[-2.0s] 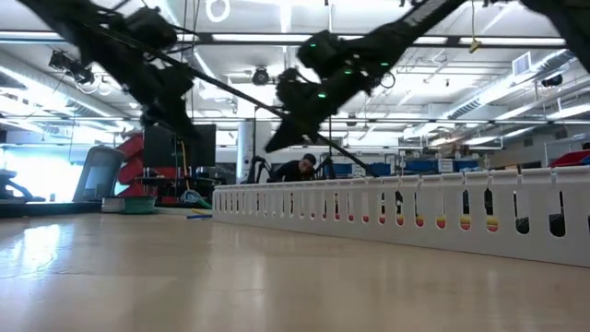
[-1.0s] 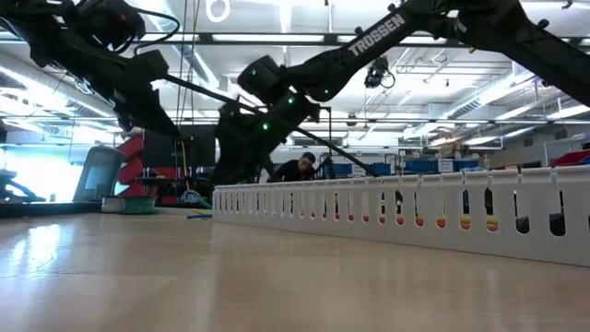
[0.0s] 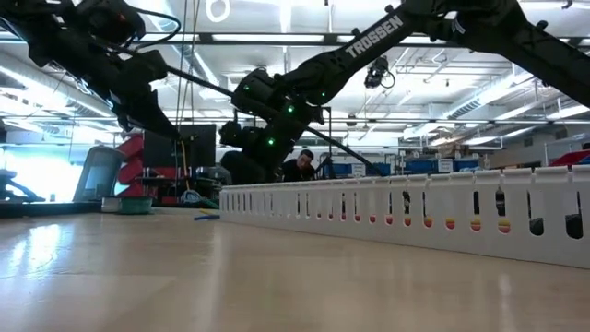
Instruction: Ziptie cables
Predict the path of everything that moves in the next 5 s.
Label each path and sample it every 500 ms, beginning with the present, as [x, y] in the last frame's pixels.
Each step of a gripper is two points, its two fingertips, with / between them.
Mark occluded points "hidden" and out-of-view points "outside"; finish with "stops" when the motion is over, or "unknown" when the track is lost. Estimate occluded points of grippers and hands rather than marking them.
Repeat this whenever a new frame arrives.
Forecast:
white slotted cable duct: [411, 208] [443, 212] [449, 213] [452, 214] [452, 214] [452, 214] [452, 214] [452, 214] [447, 212] [437, 208] [380, 206]
long white duct cover: [249, 213] [260, 213] [299, 214] [314, 214] [314, 214] [314, 214] [314, 214] [314, 214] [314, 214] [314, 214] hidden
black cable: [312, 131] [295, 134] [299, 139] [301, 141] [301, 141] [301, 141] [301, 141] [301, 141] [317, 141] [357, 142] [341, 171]
bundle of coloured cables: [395, 219] [430, 227] [436, 229] [439, 230] [439, 230] [439, 230] [439, 230] [439, 230] [433, 227] [419, 219] [360, 214]
robot's left gripper: [178, 136]/[178, 136] [177, 138]/[177, 138] [178, 139]/[178, 139] [204, 154]/[204, 154] [253, 126]/[253, 126] [331, 145]/[331, 146] [352, 171]/[352, 172] [355, 170]/[348, 175] [352, 185]/[345, 189] [338, 197]/[338, 198] [267, 194]/[267, 194]
robot's right gripper: [235, 222]/[243, 219] [296, 209]/[302, 210] [364, 213]/[368, 211] [412, 203]/[416, 202] [369, 185]/[375, 185] [370, 186]/[376, 187] [371, 187]/[376, 187] [381, 193]/[385, 193] [396, 199]/[400, 198] [399, 175]/[403, 176] [386, 183]/[390, 183]

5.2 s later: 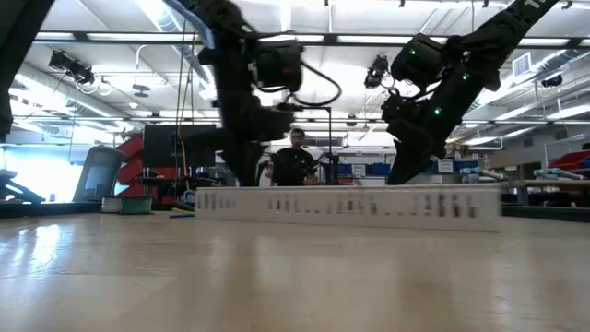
white slotted cable duct: [348, 206] [277, 204] [256, 204] [265, 204] stops
black cable: [323, 189] [279, 174] [271, 169] [281, 170] stops
bundle of coloured cables: [327, 212] [258, 211] [237, 210] [245, 210] stops
robot's left gripper: [245, 200]/[245, 200] [167, 209]/[167, 210] [189, 193]/[186, 195] [202, 178]/[196, 182] [288, 122]/[287, 120] [310, 118]/[309, 115] [307, 124]/[306, 120] [303, 131]/[302, 128] [297, 137]/[297, 134] [261, 140]/[260, 139] [249, 152]/[249, 151]
robot's right gripper: [387, 184]/[391, 185] [365, 167]/[369, 170] [367, 168]/[371, 171] [368, 170]/[372, 172] [370, 171]/[374, 173] [366, 168]/[370, 170] [390, 217]/[392, 215] [378, 210]/[381, 208] [328, 171]/[336, 173] [272, 187]/[283, 189] [284, 207]/[295, 208]

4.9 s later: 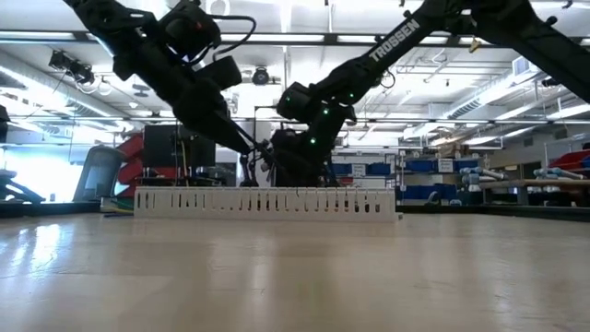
white slotted cable duct: [265, 204] [265, 204] [265, 204] [265, 204] [265, 204] [265, 204] [265, 204] [261, 204] [244, 204] [227, 204] [211, 204]
long white duct cover: [304, 214] [304, 214] [304, 214] [316, 193] [330, 185] [343, 216] stops
black cable: [281, 170] [281, 170] [281, 170] [281, 170] [281, 170] [281, 170] [281, 170] [278, 171] [262, 178] [245, 184] [216, 178]
bundle of coloured cables: [245, 210] [245, 210] [245, 210] [245, 210] [245, 210] [245, 210] [245, 210] [242, 210] [225, 210] [208, 210] [193, 210]
robot's left gripper: [249, 152]/[249, 151] [252, 148]/[252, 147] [252, 148]/[253, 147] [252, 149]/[252, 147] [251, 151]/[250, 150] [242, 160]/[240, 160] [283, 125]/[281, 124] [332, 173]/[332, 175] [321, 201]/[321, 202] [283, 208]/[282, 209] [254, 209]/[254, 209]
robot's right gripper: [278, 204]/[292, 205] [300, 215]/[308, 216] [310, 220]/[316, 220] [316, 206]/[321, 207] [324, 165]/[329, 168] [367, 154]/[371, 156] [404, 170]/[411, 175] [409, 158]/[415, 162] [406, 155]/[412, 157] [390, 160]/[397, 159] [342, 176]/[348, 178]

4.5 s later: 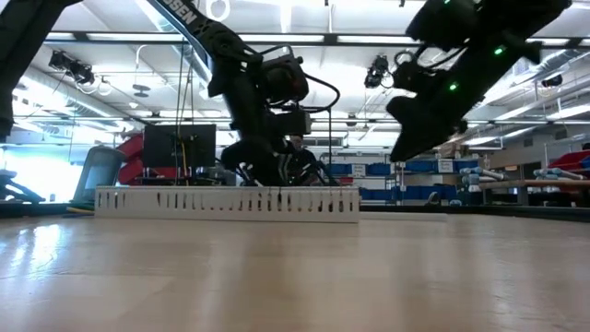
white slotted cable duct: [227, 204] [211, 204] [195, 203] [180, 203] stops
long white duct cover: [343, 216] [343, 216] [343, 216] [343, 216] [343, 216] [343, 216] [348, 215] [360, 212] [379, 201] [412, 188] [439, 184]
black cable: [245, 184] [216, 178] [186, 172] [157, 166] [157, 166] [157, 166] [157, 166] [157, 166] [156, 167] [155, 170] [156, 177]
bundle of coloured cables: [208, 210] [193, 210] [177, 210] [161, 209] stops
robot's left gripper: [283, 208]/[282, 209] [254, 209]/[254, 209] [234, 212]/[233, 212] [235, 212]/[234, 212] [237, 211]/[236, 211] [236, 211]/[236, 211] [236, 211]/[235, 211] [236, 211]/[235, 211] [233, 212]/[232, 212] stops
robot's right gripper: [390, 160]/[397, 159] [342, 176]/[348, 178] [305, 187]/[314, 190] [333, 207]/[343, 207] [343, 222]/[351, 221] [348, 224]/[353, 224] [349, 223]/[354, 223] [357, 215]/[362, 216] [363, 193]/[368, 194] [402, 179]/[406, 182] [424, 181]/[426, 185]

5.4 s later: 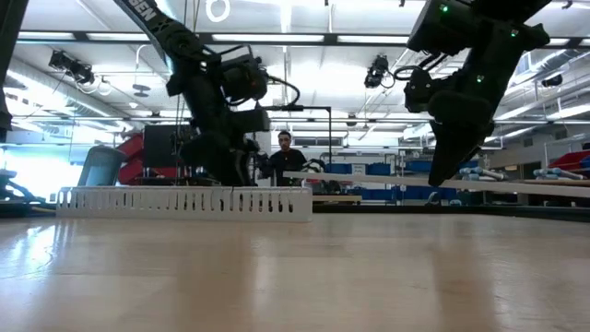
long white duct cover: [446, 184] [455, 184] [466, 172] [470, 161] [470, 161] [470, 161] [470, 161] [470, 161] [471, 166] [472, 177] [472, 198]
black cable: [162, 184] [162, 180] [162, 175] [168, 159] stops
robot's left gripper: [250, 197]/[245, 198] [269, 175]/[263, 174] [280, 169]/[276, 166] [282, 179]/[278, 171] [289, 177]/[284, 168] [299, 197]/[293, 197] [299, 198]/[293, 200] [292, 203]/[285, 205] stops
robot's right gripper: [431, 182]/[436, 184] [446, 183]/[449, 184] [470, 172]/[470, 173] [476, 162]/[475, 163] [476, 162]/[474, 163] [475, 162]/[473, 163] [475, 162]/[474, 163] [477, 157]/[471, 162] [488, 159]/[478, 167] [491, 178]/[481, 184] [498, 207]/[485, 209]

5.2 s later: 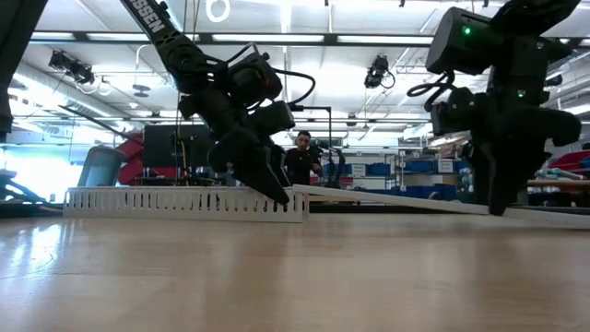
robot's left gripper: [292, 204]/[284, 206] [292, 204]/[284, 206] [292, 204]/[284, 206] [292, 204]/[284, 206] [292, 204]/[285, 206] [285, 210]/[277, 215] [287, 200]/[279, 205] [276, 207]/[265, 210] [273, 200]/[261, 202] stops
robot's right gripper: [493, 212]/[480, 213] [481, 206]/[467, 205] [479, 204]/[462, 204] [466, 194]/[449, 195] [392, 140]/[390, 143] [362, 123]/[365, 129] [343, 133]/[347, 138] [335, 126]/[338, 131] [312, 154]/[312, 155] [314, 162]/[314, 162] [311, 159]/[311, 159]

